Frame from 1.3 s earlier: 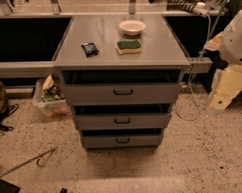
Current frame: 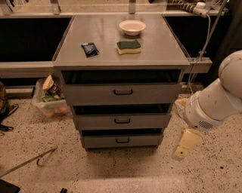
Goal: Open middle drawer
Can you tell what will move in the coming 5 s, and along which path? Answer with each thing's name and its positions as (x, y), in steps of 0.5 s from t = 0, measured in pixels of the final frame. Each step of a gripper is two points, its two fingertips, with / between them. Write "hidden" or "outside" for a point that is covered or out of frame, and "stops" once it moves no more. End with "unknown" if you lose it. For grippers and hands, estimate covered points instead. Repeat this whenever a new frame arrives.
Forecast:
robot gripper: (175, 102)/(176, 158) (165, 113)/(166, 166) (155, 124)/(156, 174) (147, 132)/(146, 177) (147, 127)/(141, 169) (149, 123)/(139, 161) (149, 120)/(140, 157) (147, 118)/(140, 154) (139, 113)/(137, 147) (141, 106)/(138, 139) (140, 105)/(137, 137)

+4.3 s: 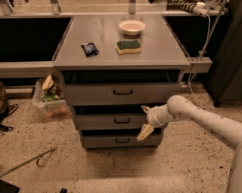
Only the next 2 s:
robot gripper: (141, 106)/(138, 139) (140, 105)/(138, 138) (137, 107)/(137, 136) (135, 110)/(136, 135) (139, 110)/(134, 137)

